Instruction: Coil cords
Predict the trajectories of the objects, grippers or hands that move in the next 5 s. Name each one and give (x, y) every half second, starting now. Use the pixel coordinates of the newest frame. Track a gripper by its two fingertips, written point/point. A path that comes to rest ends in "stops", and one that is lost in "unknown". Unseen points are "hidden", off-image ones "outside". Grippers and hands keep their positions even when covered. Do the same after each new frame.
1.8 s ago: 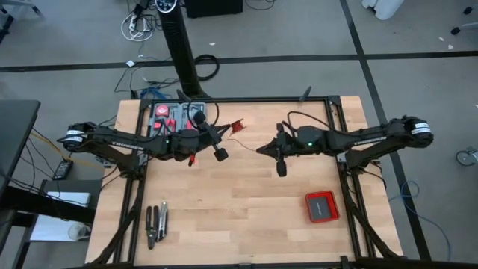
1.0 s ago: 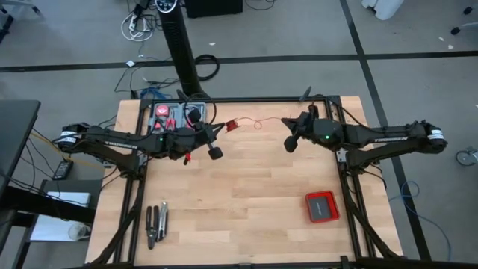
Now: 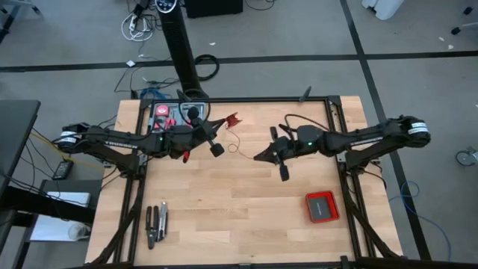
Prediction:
red wire spool: (233, 120) (232, 126) (232, 128) (234, 123) (240, 125) (233, 125) (222, 115) (223, 112) (230, 117) (238, 122) (239, 119)
thin red wire: (235, 147) (251, 129) (260, 126) (253, 147) (248, 145) (257, 133) (261, 131) (262, 154) (259, 148) (256, 143) (255, 146)
robot's left gripper: (225, 121)/(225, 121) (232, 131)/(232, 131) (225, 127)/(225, 127) (226, 121)/(226, 121) (233, 124)/(233, 124) (230, 129)/(230, 129) (212, 114)/(212, 114) (217, 110)/(217, 110) (226, 113)/(226, 113) (232, 121)/(232, 121) (234, 123)/(234, 123)
robot's right gripper: (254, 158)/(254, 158) (265, 132)/(265, 132) (278, 119)/(278, 119) (274, 160)/(274, 160) (251, 153)/(251, 153) (278, 121)/(278, 121) (289, 138)/(289, 138) (285, 168)/(285, 168) (263, 168)/(263, 168) (262, 154)/(262, 154) (262, 165)/(262, 165)

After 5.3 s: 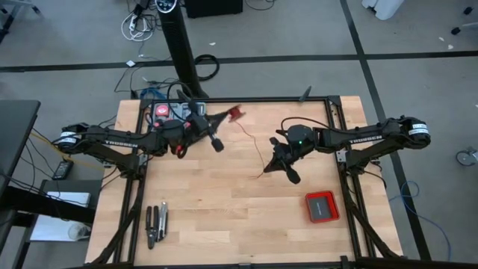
red wire spool: (236, 114) (237, 119) (237, 125) (238, 130) (236, 132) (234, 134) (234, 129) (233, 130) (230, 124) (225, 115) (231, 112)
thin red wire: (255, 150) (257, 144) (258, 138) (260, 132) (264, 132) (267, 132) (262, 141) (258, 143) (259, 152) (251, 169) (246, 174)
robot's left gripper: (227, 113)/(227, 113) (218, 105)/(218, 105) (223, 110)/(223, 110) (230, 128)/(230, 128) (231, 140)/(231, 140) (227, 131)/(227, 131) (226, 120)/(226, 120) (229, 131)/(229, 131) (222, 121)/(222, 121) (219, 116)/(219, 116) (226, 112)/(226, 112)
robot's right gripper: (264, 172)/(264, 172) (271, 183)/(271, 183) (268, 164)/(268, 164) (278, 130)/(278, 130) (286, 111)/(286, 111) (272, 127)/(272, 127) (260, 145)/(260, 145) (263, 139)/(263, 138) (262, 157)/(264, 144) (266, 168)/(267, 154) (266, 159)/(268, 148)

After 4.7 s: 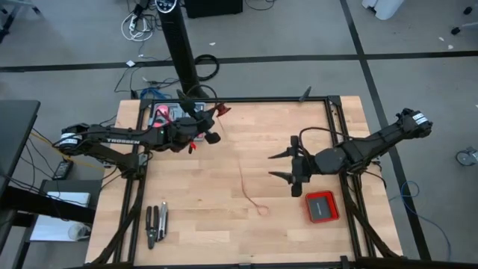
red wire spool: (223, 110) (236, 114) (240, 119) (242, 121) (241, 122) (242, 124) (242, 129) (242, 132) (235, 127) (232, 122) (235, 120)
thin red wire: (244, 177) (246, 173) (246, 174) (246, 174) (247, 175) (248, 175) (253, 176) (261, 162) (264, 147) (257, 149) (246, 157)
robot's left gripper: (215, 109)/(215, 109) (229, 112)/(229, 112) (236, 124)/(236, 124) (234, 121)/(234, 121) (234, 120)/(234, 120) (234, 121)/(234, 121) (236, 128)/(236, 128) (235, 129)/(235, 129) (230, 128)/(230, 128) (220, 117)/(220, 117) (228, 119)/(228, 119)
robot's right gripper: (269, 172)/(268, 159) (262, 151)/(265, 141) (251, 153)/(254, 144) (242, 155)/(243, 147) (240, 152)/(241, 147) (242, 149)/(242, 149) (250, 139)/(250, 139) (268, 123)/(268, 123) (282, 114)/(282, 114) (266, 142)/(266, 141) (250, 156)/(250, 156)

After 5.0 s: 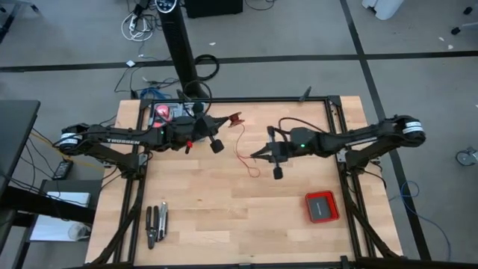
red wire spool: (235, 120) (238, 120) (238, 111) (240, 125) (238, 129) (229, 118) (221, 107) (220, 102) (223, 102) (232, 111) (239, 118)
thin red wire: (246, 157) (242, 155) (240, 152) (251, 144) (256, 142) (253, 148) (250, 155) (253, 162) (253, 164) (251, 173) (250, 179)
robot's left gripper: (228, 119)/(228, 119) (230, 118)/(230, 118) (230, 109)/(230, 109) (233, 116)/(233, 116) (229, 131)/(229, 131) (216, 113)/(216, 113) (213, 106)/(213, 106) (213, 102)/(213, 102) (215, 102)/(215, 102) (228, 111)/(228, 111) (232, 118)/(232, 118)
robot's right gripper: (250, 156)/(250, 156) (242, 168)/(242, 167) (242, 163)/(242, 163) (256, 149)/(256, 149) (276, 126)/(276, 126) (267, 148)/(267, 148) (267, 174)/(267, 174) (277, 197)/(277, 197) (270, 189)/(268, 185) (260, 157)/(261, 149) (252, 144)/(255, 137)

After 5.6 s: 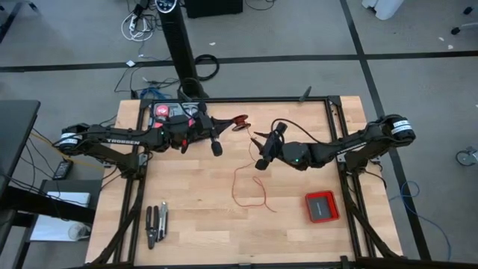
red wire spool: (241, 123) (241, 125) (239, 127) (235, 126) (236, 123) (238, 124) (236, 128) (230, 118) (230, 112) (236, 113) (232, 118)
thin red wire: (250, 180) (251, 178) (251, 177) (250, 177) (251, 178) (252, 176) (255, 167) (256, 170) (255, 174) (255, 176) (261, 159)
robot's left gripper: (233, 122)/(233, 122) (233, 124)/(233, 124) (232, 126)/(232, 126) (228, 124)/(228, 124) (229, 121)/(229, 121) (232, 123)/(232, 123) (230, 127)/(230, 127) (218, 115)/(218, 115) (222, 109)/(222, 109) (228, 113)/(228, 113) (223, 117)/(223, 117)
robot's right gripper: (251, 138)/(254, 133) (253, 137)/(253, 136) (261, 130)/(261, 129) (252, 139)/(252, 139) (245, 160)/(245, 160) (246, 151)/(246, 151) (272, 120)/(272, 120) (266, 156)/(266, 155) (259, 169)/(259, 168) (266, 137)/(266, 137) (285, 120)/(285, 120)

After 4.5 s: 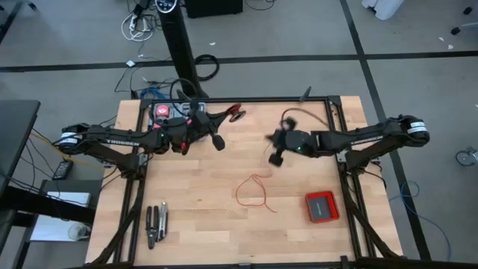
red wire spool: (236, 113) (232, 118) (224, 116) (227, 103) (228, 101) (229, 103) (233, 108) (235, 113) (238, 119) stops
thin red wire: (255, 176) (261, 159) (258, 174) (253, 174) (250, 173) (245, 176) stops
robot's left gripper: (228, 113)/(228, 113) (223, 117)/(223, 117) (217, 114)/(217, 114) (219, 104)/(219, 104) (220, 103)/(220, 103) (221, 104)/(221, 104) (229, 114)/(229, 114) stops
robot's right gripper: (266, 137)/(266, 137) (285, 120)/(285, 120) (279, 163)/(279, 163) (269, 176)/(269, 176) (263, 164)/(263, 162) (263, 164)/(263, 156) (255, 158)/(256, 151) (247, 160)/(248, 152) (247, 160)/(247, 153) (242, 160)/(242, 154) (233, 159)/(233, 153)

